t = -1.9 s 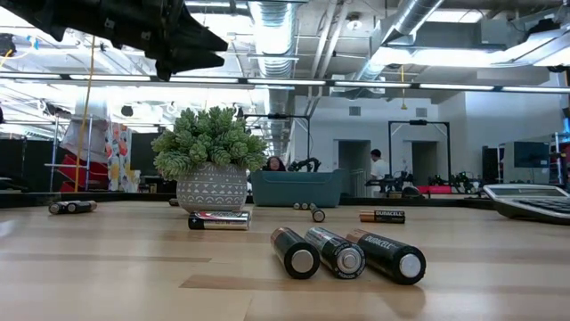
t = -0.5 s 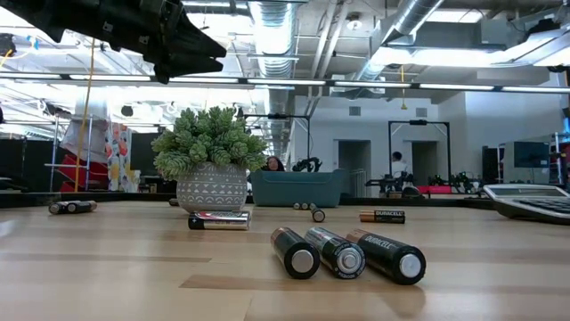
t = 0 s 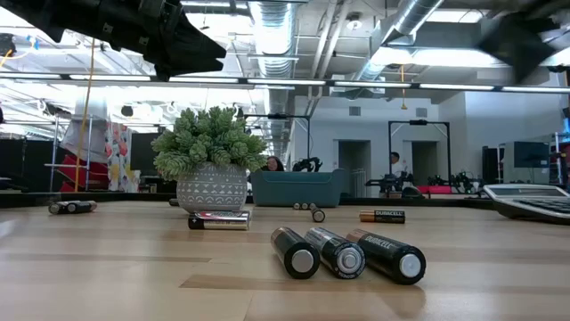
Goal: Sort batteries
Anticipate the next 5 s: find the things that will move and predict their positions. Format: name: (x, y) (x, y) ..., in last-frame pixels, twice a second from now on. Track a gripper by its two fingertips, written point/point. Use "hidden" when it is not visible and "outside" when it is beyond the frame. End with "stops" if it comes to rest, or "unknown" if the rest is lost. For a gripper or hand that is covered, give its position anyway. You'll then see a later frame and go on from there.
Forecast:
black and copper Duracell battery: (382, 217) (382, 217) (382, 217) (382, 217) (381, 216) (373, 199) (350, 147) (317, 73) (309, 70) (300, 100) (292, 120)
robot's left gripper: (222, 64)/(225, 54) (226, 51)/(229, 44) (232, 42)/(235, 38) (232, 46)/(234, 42) (232, 46)/(234, 42) (232, 46)/(234, 42) stops
robot's right gripper: outside/(501, 83) (390, 116)/(380, 134) (370, 211)/(368, 207) (370, 228)/(370, 223) (371, 227)/(372, 226) (365, 214)/(365, 213) (335, 136)/(335, 137) (304, 53)/(304, 54) (296, 60)/(296, 61) (298, 98)/(299, 98) (280, 126)/(281, 127)

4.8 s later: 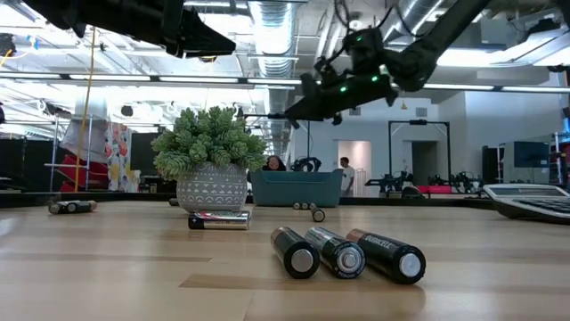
robot's right gripper: (284, 114)/(285, 115) (280, 134)/(282, 135) (284, 142)/(295, 145) (283, 99)/(291, 104) (297, 121)/(302, 129) (315, 157)/(328, 166) (309, 200)/(326, 205) (310, 227)/(329, 229) (324, 232)/(328, 231) (325, 228)/(327, 227) (323, 212)/(325, 212)

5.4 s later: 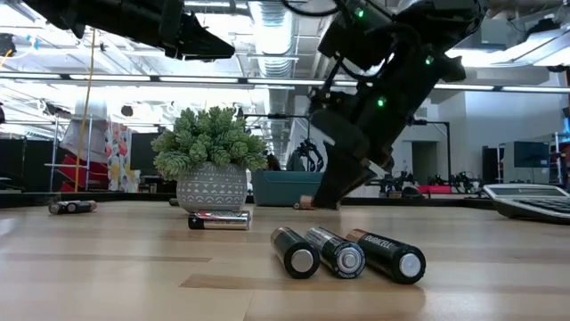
black and copper Duracell battery: (319, 203) (303, 140) (289, 95) (303, 105) (307, 116) hidden hidden hidden hidden hidden hidden
robot's left gripper: (231, 53)/(233, 51) (231, 53)/(233, 52) (231, 53)/(233, 52) (231, 54)/(233, 52) (231, 52)/(234, 50) (230, 55)/(233, 53) (229, 56)/(232, 52) (227, 62)/(230, 59) (225, 69)/(227, 68) (229, 67)/(230, 67) (230, 64)/(232, 60)
robot's right gripper: (315, 201)/(317, 201) (305, 116)/(307, 117) (287, 95)/(288, 96) (301, 104)/(302, 105) (303, 115)/(304, 116) (287, 129)/(297, 134) (287, 90)/(297, 95) (286, 60)/(294, 67) (329, 9)/(333, 19) outside (460, 4)/(450, 15)

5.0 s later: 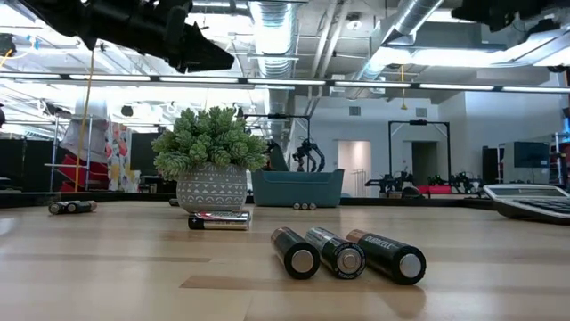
silver Energizer battery: (335, 252) (335, 252) (335, 252) (335, 252) (335, 252) (335, 252) (335, 252) (335, 252) (335, 252) (348, 252) (347, 252)
robot's left gripper: (230, 64)/(232, 60) (231, 59)/(227, 53) (221, 50)/(214, 40) (218, 75)/(205, 63) (238, 71)/(205, 52) (297, 137)/(261, 139) (296, 173)/(266, 184) (292, 157)/(272, 153) (299, 206)/(301, 219) (308, 231)/(323, 259) (290, 257)/(289, 297)
robot's right gripper: (460, 4)/(450, 15) (418, 33)/(413, 41) (383, 61)/(377, 68) (357, 74)/(356, 82) (353, 71)/(353, 79) (354, 71)/(353, 79) (358, 71)/(357, 80) (362, 69)/(359, 78) (363, 71)/(359, 80) stops

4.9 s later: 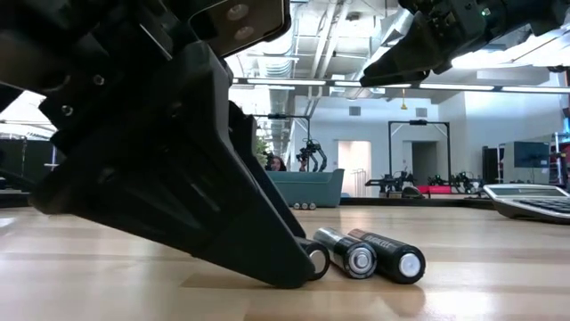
black and copper Duracell battery: (295, 256) (304, 256) (313, 257) (322, 233) (330, 172) (337, 111) (342, 75) hidden hidden hidden hidden
silver Energizer battery: (345, 252) (356, 252) (368, 252) (375, 251) (374, 251) (374, 251) (373, 251) stops
black and copper Duracell battery: (387, 256) (400, 256) (412, 255) (419, 255) (419, 255) (419, 255) (418, 255) (416, 255) stops
robot's left gripper: (294, 252)/(295, 293) (279, 274)/(275, 303) (269, 292)/(267, 303) (279, 282)/(277, 291) (256, 228)/(251, 234) (319, 104)/(318, 104) (327, 70)/(327, 69) (300, 96)/(301, 96) (291, 130)/(293, 129) (288, 138)/(294, 137) (304, 108)/(307, 106)
robot's right gripper: (364, 74)/(361, 83) (364, 74)/(361, 83) (365, 75)/(362, 84) (365, 71)/(362, 80) (398, 7)/(388, 24) outside outside outside outside outside/(438, 7) (445, 5)/(433, 14)

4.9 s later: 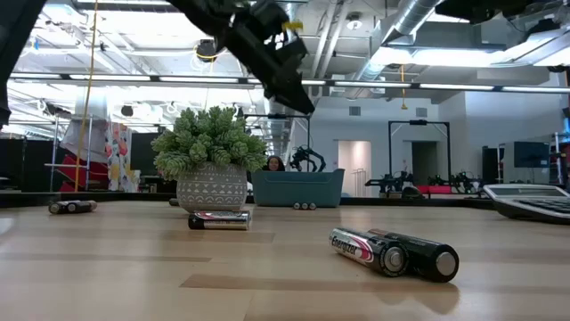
robot's left gripper: (305, 108)/(309, 107) (308, 99)/(310, 92) (328, 62)/(338, 44) (350, 113)/(384, 71) (324, 175)/(373, 152) (301, 71)/(334, 50) (268, 19)/(289, 18) outside outside outside outside
robot's right gripper: (448, 1)/(435, 11) (430, 20)/(418, 27) (422, 4)/(411, 11) (427, 18)/(415, 24) (428, 21)/(416, 26) (435, 6)/(411, 19) (461, 19)/(405, 50) (423, 75)/(353, 98) (405, 189)/(328, 183) (394, 194)/(330, 191) (394, 211)/(333, 202)

